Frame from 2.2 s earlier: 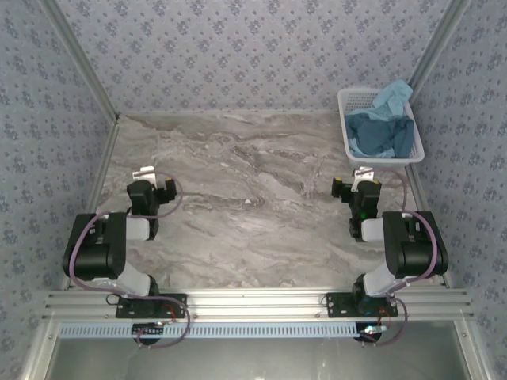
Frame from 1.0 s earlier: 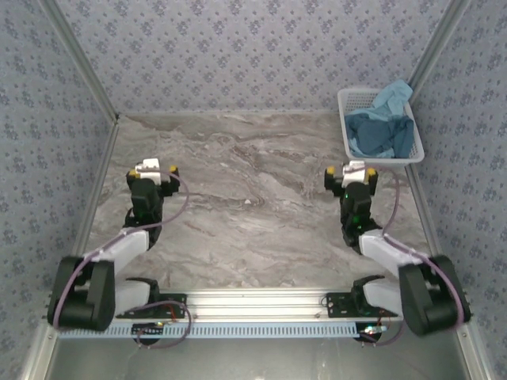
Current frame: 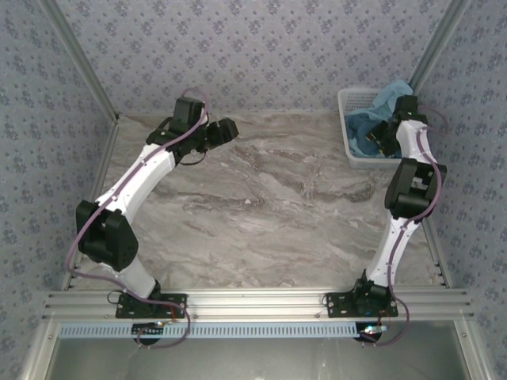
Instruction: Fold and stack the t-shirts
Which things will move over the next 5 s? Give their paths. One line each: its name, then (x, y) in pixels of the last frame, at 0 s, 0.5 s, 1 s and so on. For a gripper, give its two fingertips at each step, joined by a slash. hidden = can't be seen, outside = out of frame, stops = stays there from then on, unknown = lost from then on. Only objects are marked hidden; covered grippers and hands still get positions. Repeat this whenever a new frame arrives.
dark blue t-shirt: (380, 135) (377, 129) (358, 97) (285, 119) (260, 186) (268, 199) (280, 219) (280, 220) (274, 202) (273, 196) (273, 191)
robot's left gripper: (217, 140)/(234, 131) (214, 142)/(229, 135) (205, 147)/(221, 140) (169, 153)/(188, 143) (188, 187)/(203, 178) (218, 186)/(234, 177) (261, 171)/(278, 167) (277, 180)/(277, 180) (263, 123)/(263, 123) (260, 80)/(260, 80) (257, 92)/(257, 92)
robot's right gripper: (371, 139)/(381, 149) (374, 136)/(375, 137) (370, 42)/(371, 42) (288, 73)/(288, 74) (288, 198)/(288, 198) (292, 219)/(292, 219) (323, 220)/(336, 224) (326, 211)/(338, 218) (324, 206)/(335, 213) (306, 187)/(318, 195) (285, 199)/(304, 204)

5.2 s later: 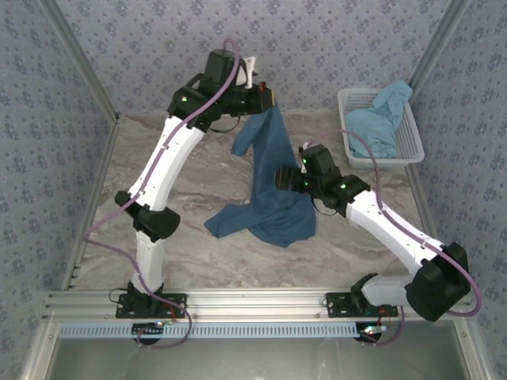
dark blue t-shirt: (273, 188) (281, 193) (291, 198) (276, 191) (262, 182) (247, 168) (229, 167) (240, 180) (245, 183) stops
robot's left gripper: (271, 99)/(271, 99) (272, 110)/(291, 108) (207, 224)/(228, 212) (233, 205)/(237, 200) (196, 147)/(196, 147) (134, 133)/(134, 133) (172, 65)/(172, 65) (200, 122)/(215, 115) (198, 229)/(209, 222) (201, 240)/(202, 239) (197, 232)/(198, 232)
robot's right gripper: (280, 176)/(305, 177) (303, 138)/(304, 138) (316, 147)/(316, 147) (316, 151)/(317, 152) (322, 137)/(323, 137) (330, 153)/(331, 153) (313, 141)/(314, 142) (312, 161)/(321, 172) (319, 202)/(325, 207) (302, 198)/(308, 202) (252, 220)/(262, 223)

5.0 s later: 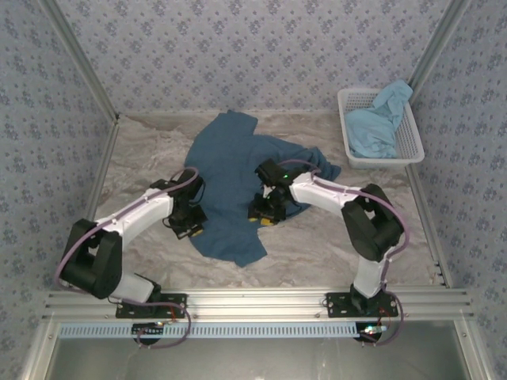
dark blue t-shirt: (248, 181) (248, 181) (249, 180) (249, 180) (250, 177) (251, 174) (247, 173) (238, 174) (228, 176) (216, 181) (214, 182)
robot's left gripper: (197, 232)/(198, 232) (200, 260)/(206, 256) (199, 240)/(199, 240) (197, 224)/(197, 224) (203, 219)/(203, 219) (212, 204)/(216, 202) (213, 231)/(226, 224) (222, 231)/(222, 231) (143, 227)/(143, 227) (151, 230)/(151, 230) (153, 228)/(153, 228)
robot's right gripper: (252, 219)/(263, 222) (251, 237)/(257, 238) (254, 228)/(254, 228) (245, 230)/(256, 232) (250, 228)/(251, 228) (263, 209)/(264, 209) (261, 203)/(269, 206) (279, 196)/(287, 199) (325, 197)/(333, 201) (298, 222)/(312, 224) (294, 226)/(306, 226)

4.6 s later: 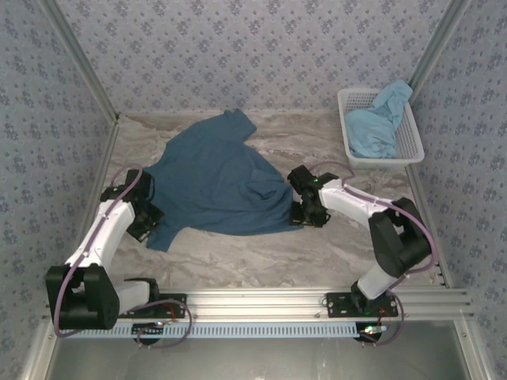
dark blue t-shirt: (214, 182) (214, 182) (217, 175) (224, 155) (210, 161) (215, 157) (219, 69) (226, 128) (232, 175) (238, 184) (244, 193)
robot's left gripper: (151, 230)/(151, 230) (153, 228)/(153, 228) (156, 211)/(156, 211) (116, 142)/(116, 142) (74, 76)/(74, 76) (120, 53)/(120, 53) (78, 4)/(78, 4) (171, 211)/(171, 211) (187, 246)/(187, 246) (185, 264)/(185, 264) (189, 283)/(189, 283)
robot's right gripper: (296, 224)/(310, 225) (298, 226)/(305, 226) (303, 198)/(303, 198) (327, 131)/(328, 131) (341, 107)/(342, 108) (314, 91)/(314, 91) (357, 32)/(358, 33) (311, 175)/(312, 176) (324, 210)/(324, 210) (339, 233)/(339, 233) (352, 237)/(353, 237)

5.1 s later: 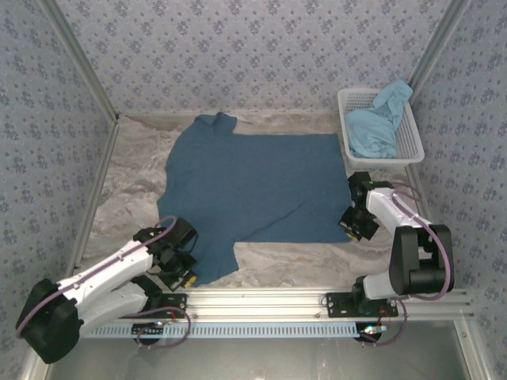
dark blue t-shirt: (246, 195) (246, 195) (241, 195) (223, 193) (226, 190) (228, 187) stops
robot's left gripper: (191, 282)/(191, 282) (181, 251)/(190, 240) (184, 187)/(187, 183) (164, 183)/(166, 179) (162, 181)/(168, 171) (163, 257)/(174, 248) (172, 287)/(181, 280) (176, 271)/(176, 271) stops
robot's right gripper: (353, 236)/(354, 237) (353, 214)/(363, 222) (312, 192)/(321, 197) (298, 185)/(308, 189) (302, 177)/(314, 183) (308, 187)/(322, 196) (319, 220)/(331, 231) (328, 226)/(338, 237) (331, 230)/(339, 238) (336, 236)/(336, 236) (337, 236)/(338, 237)

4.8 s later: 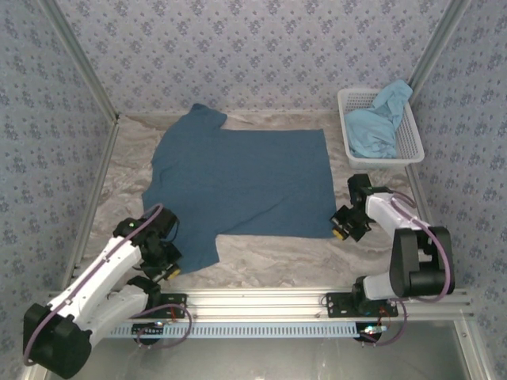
dark blue t-shirt: (229, 188) (233, 182) (236, 175) (236, 168) (236, 167) (235, 166) (235, 166) (235, 166) (233, 175) (234, 191) (235, 197)
robot's left gripper: (174, 274)/(174, 274) (184, 234)/(184, 234) (179, 179)/(179, 179) (170, 164)/(170, 164) (166, 161)/(166, 161) (166, 161)/(166, 161) (162, 157)/(174, 148) (162, 192)/(165, 189) (165, 203)/(166, 202) (151, 227)/(156, 223) (197, 188)/(207, 185)
robot's right gripper: (337, 234)/(337, 235) (336, 237)/(336, 237) (335, 210)/(336, 211) (336, 194)/(336, 195) (335, 186)/(335, 186) (331, 183)/(332, 183) (324, 175)/(333, 182) (323, 184)/(327, 187) (320, 197)/(323, 198) (320, 225)/(329, 228) (281, 180)/(291, 187)

